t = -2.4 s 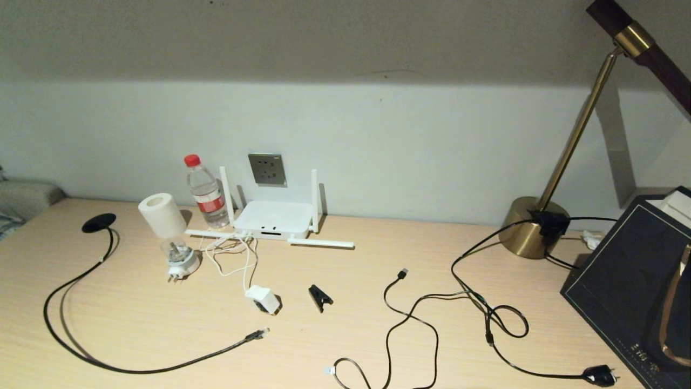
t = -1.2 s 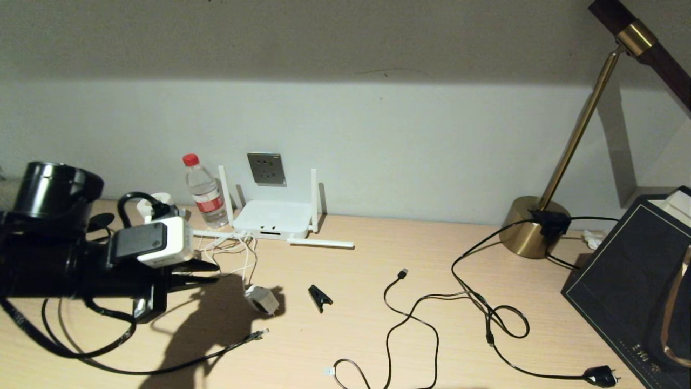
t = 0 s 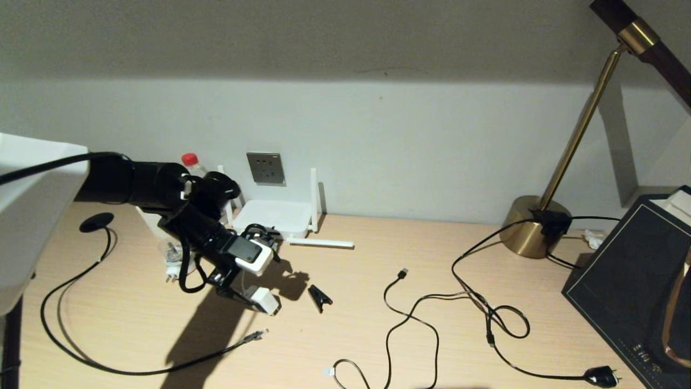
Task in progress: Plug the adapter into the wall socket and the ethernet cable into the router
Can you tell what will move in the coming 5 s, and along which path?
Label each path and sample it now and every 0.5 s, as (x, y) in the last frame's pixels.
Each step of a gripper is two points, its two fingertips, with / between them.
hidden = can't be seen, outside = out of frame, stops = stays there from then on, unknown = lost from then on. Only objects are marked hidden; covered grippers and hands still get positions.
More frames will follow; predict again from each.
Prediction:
white power adapter: (263, 299) (263, 299) (263, 299) (265, 299) (262, 287) (230, 240) (210, 200) (214, 183) (218, 166) (223, 175) (245, 180)
robot's left gripper: (273, 259)/(248, 300) (278, 268)/(251, 311) (279, 273)/(251, 317) (271, 288)/(259, 307) (265, 294)/(258, 305) (228, 225)/(227, 238) (193, 182)/(198, 192) (217, 156)/(224, 155) (222, 159)/(234, 158) (206, 171)/(220, 171) (232, 177)/(244, 177)

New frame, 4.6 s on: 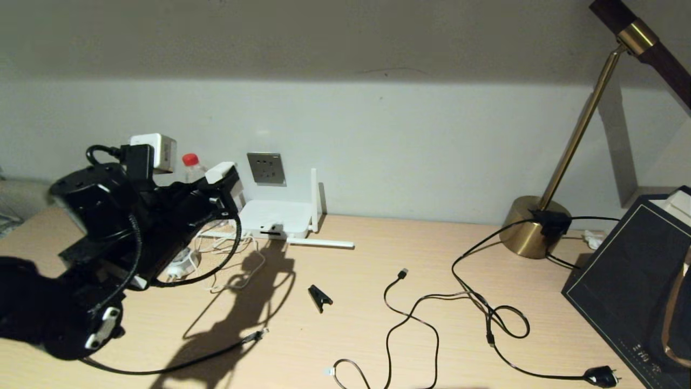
white power adapter: (225, 178) (250, 180) (263, 190) (256, 196) (253, 193) (249, 189) (253, 177) stops
robot's left gripper: (210, 174)/(224, 173) (238, 177)/(250, 177) (253, 189)/(263, 190) (247, 190)/(258, 191) (243, 188)/(253, 189) (244, 185)/(254, 186) (245, 174)/(255, 175) stops

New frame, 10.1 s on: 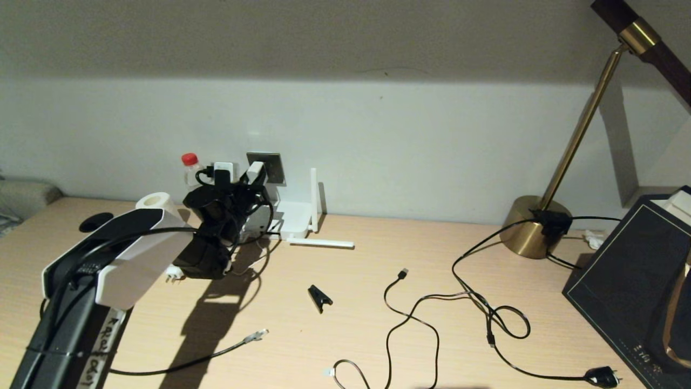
robot's left gripper: (249, 170)/(258, 170) (249, 170)/(259, 170) (250, 170)/(259, 170) (251, 170)/(260, 170) (252, 169)/(261, 169) (254, 167)/(263, 168) (254, 169)/(263, 169) (256, 171)/(265, 172) (258, 172)/(267, 172) (256, 174)/(271, 174) (250, 172)/(278, 173)

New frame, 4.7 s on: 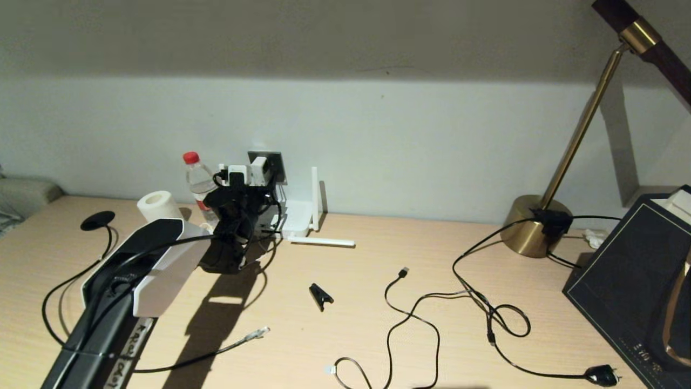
robot's left gripper: (252, 173)/(275, 174) (249, 172)/(279, 173) (252, 175)/(287, 177) (250, 167)/(291, 171) (217, 158)/(265, 163) (208, 193)/(254, 217) (221, 275)/(237, 330) (218, 292)/(209, 349) (233, 303)/(224, 357) (238, 310)/(231, 363) (240, 311)/(234, 363)

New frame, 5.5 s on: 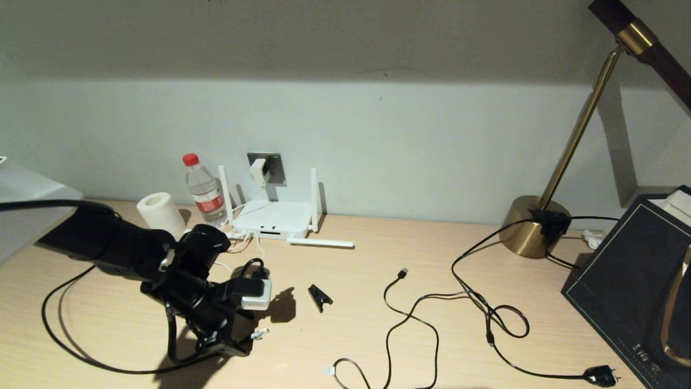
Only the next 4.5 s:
black ethernet cable: (102, 365) (99, 358) (102, 345) (134, 298) (145, 280) (143, 291) (139, 271) (161, 243) (204, 206) (221, 178)
robot's left gripper: (244, 319)/(239, 352) (242, 336)/(241, 338) (238, 328)/(237, 331) (235, 291)/(235, 294) (245, 283)/(245, 287) (228, 302)/(228, 305) (226, 280)/(226, 284) (265, 240)/(265, 244) (305, 230)/(305, 234) (329, 186)/(329, 189)
robot's right gripper: outside outside outside outside outside outside outside outside (619, 170)/(619, 171) (510, 143)/(509, 148)

